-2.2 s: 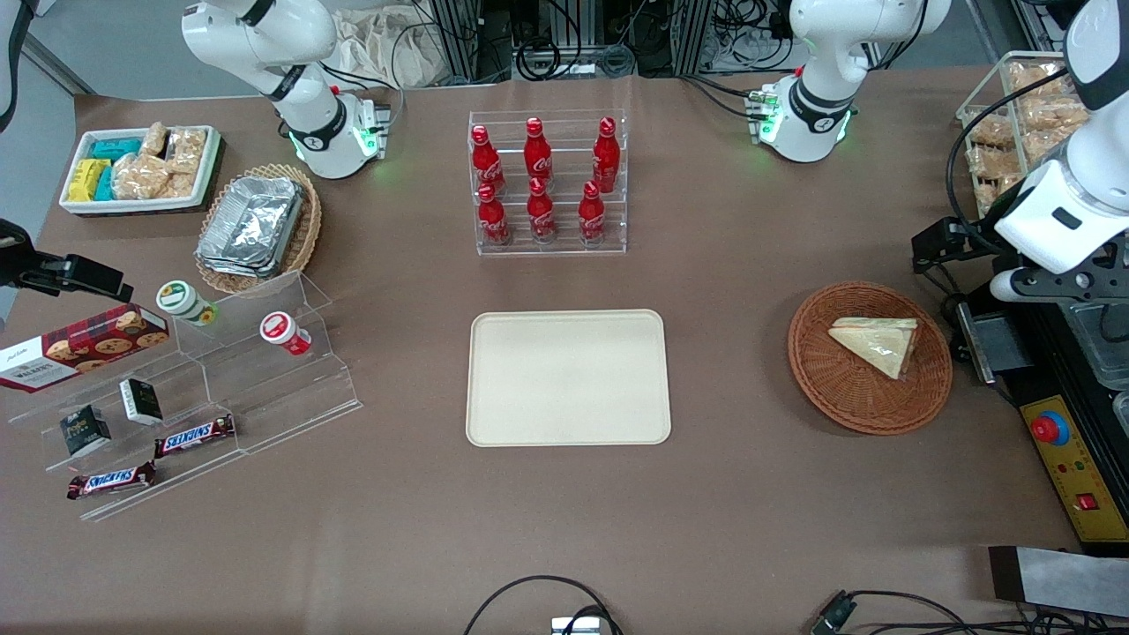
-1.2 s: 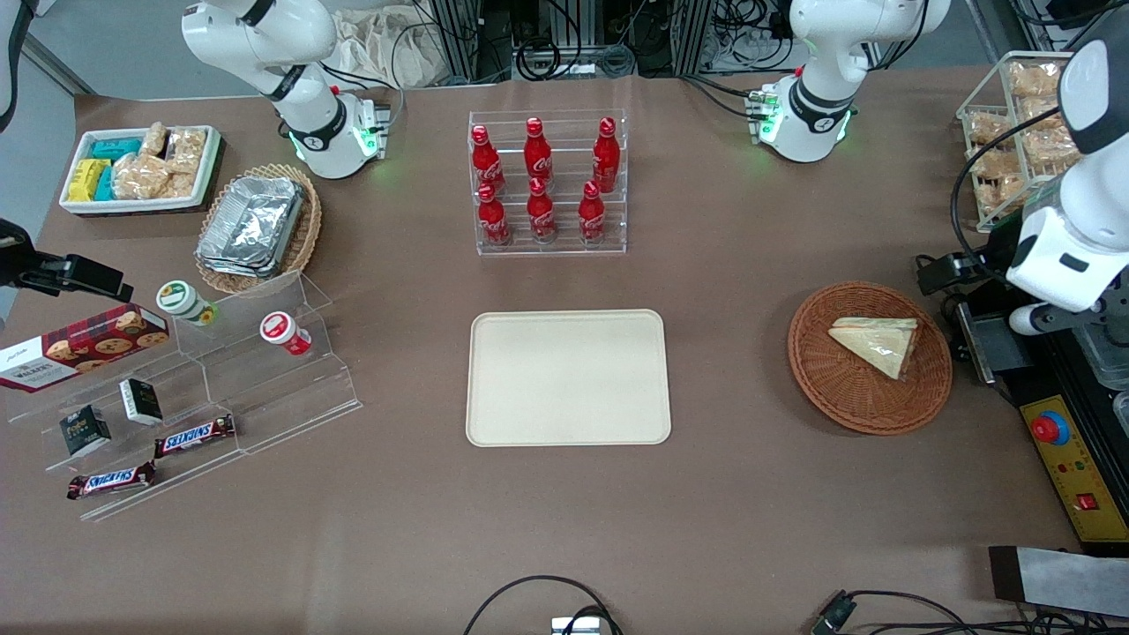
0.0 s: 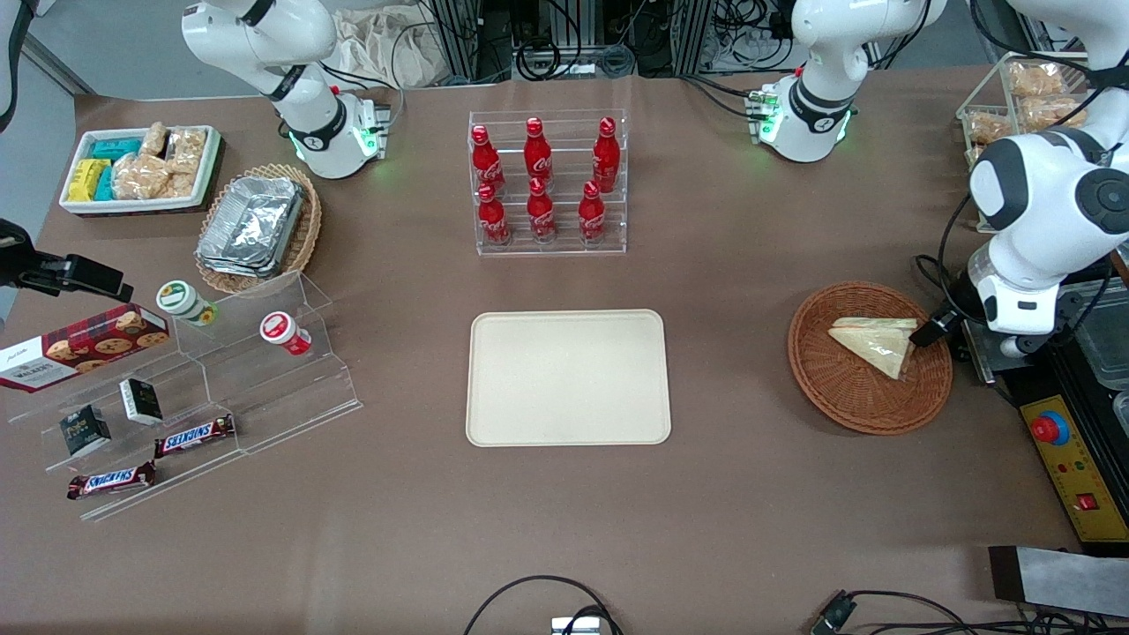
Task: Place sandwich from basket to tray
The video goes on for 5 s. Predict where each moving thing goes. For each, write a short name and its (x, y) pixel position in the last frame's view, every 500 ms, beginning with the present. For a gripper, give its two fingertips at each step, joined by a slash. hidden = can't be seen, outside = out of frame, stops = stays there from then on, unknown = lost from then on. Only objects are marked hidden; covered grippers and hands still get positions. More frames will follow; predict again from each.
wrapped triangular sandwich: (878, 342) (878, 342) (878, 342) (878, 342) (878, 340) (878, 335) (861, 328) (805, 322) (757, 321) (714, 329) (667, 347)
gripper: (915, 340)/(949, 309) (895, 340)/(923, 308) (890, 344)/(914, 312) (888, 344)/(906, 319) (887, 342)/(896, 330) (897, 335)/(909, 325) (871, 327)/(885, 321) (812, 314)/(821, 313) (758, 305)/(768, 305) (719, 311)/(729, 311) (668, 333)/(677, 332)

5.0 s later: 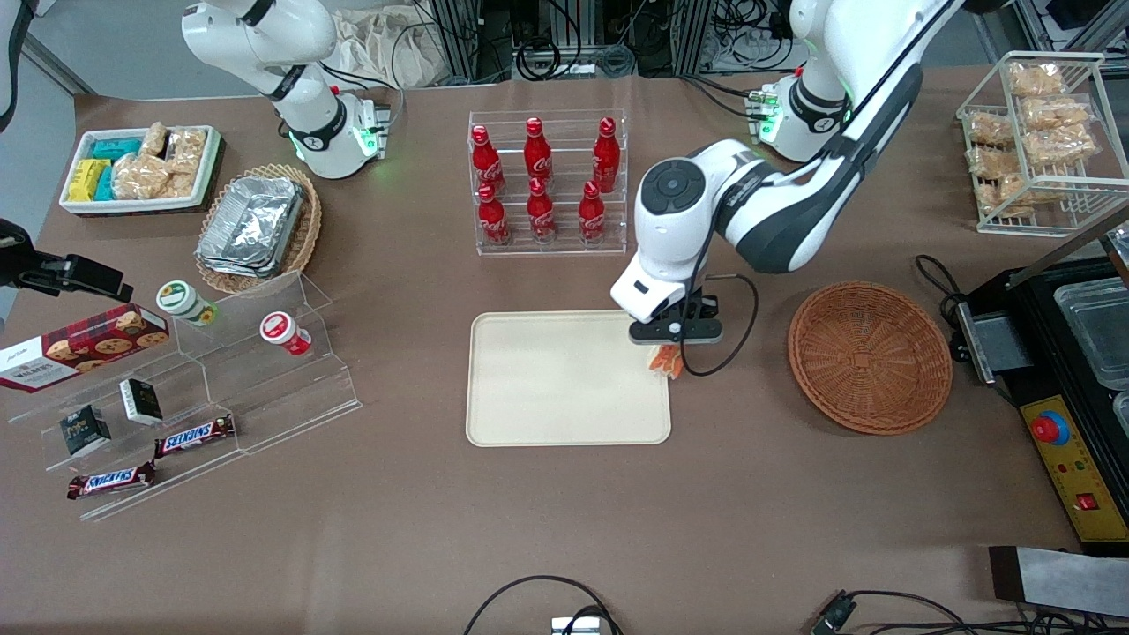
wrapped triangular sandwich: (667, 347) (653, 350) (640, 353) (633, 355) (635, 355) (637, 355) hidden (637, 355) stops
gripper: (668, 333)/(677, 332) (647, 343)/(656, 343) (635, 347)/(644, 347) (632, 348)/(642, 349) (632, 352)/(642, 352) (622, 359)/(658, 358) (634, 375)/(682, 368) (672, 394)/(727, 379) (750, 407)/(810, 388) (784, 402)/(846, 384) (878, 377)/(945, 366)

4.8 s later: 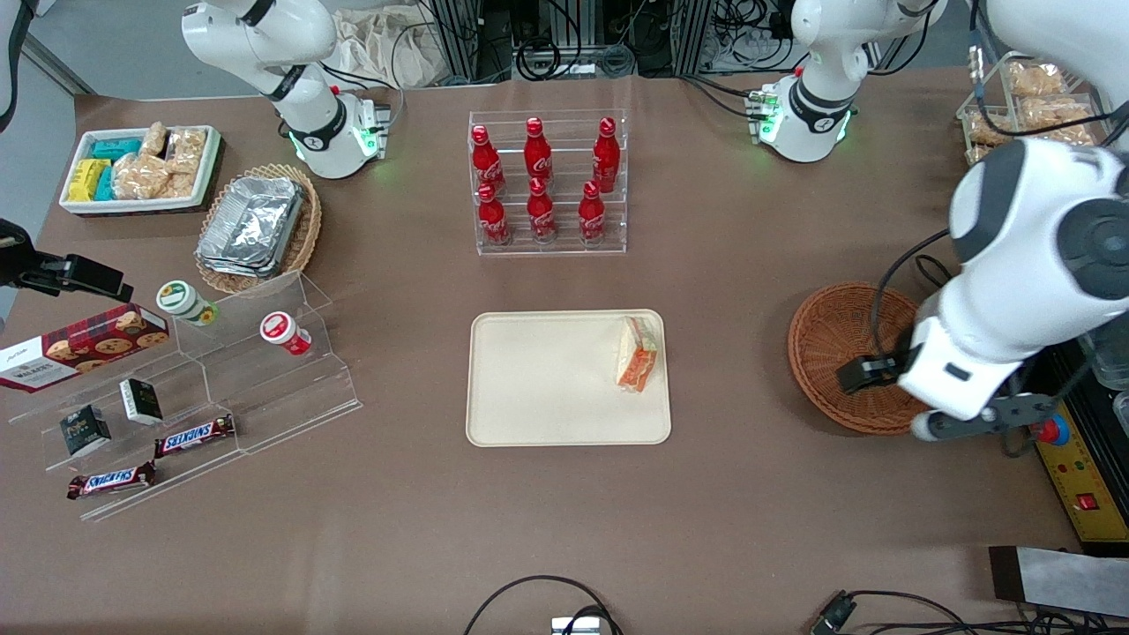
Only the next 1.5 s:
gripper: (847, 388)/(912, 375) (938, 347)/(1009, 341) (1006, 286)/(1085, 284) (1003, 259)/(1085, 259)

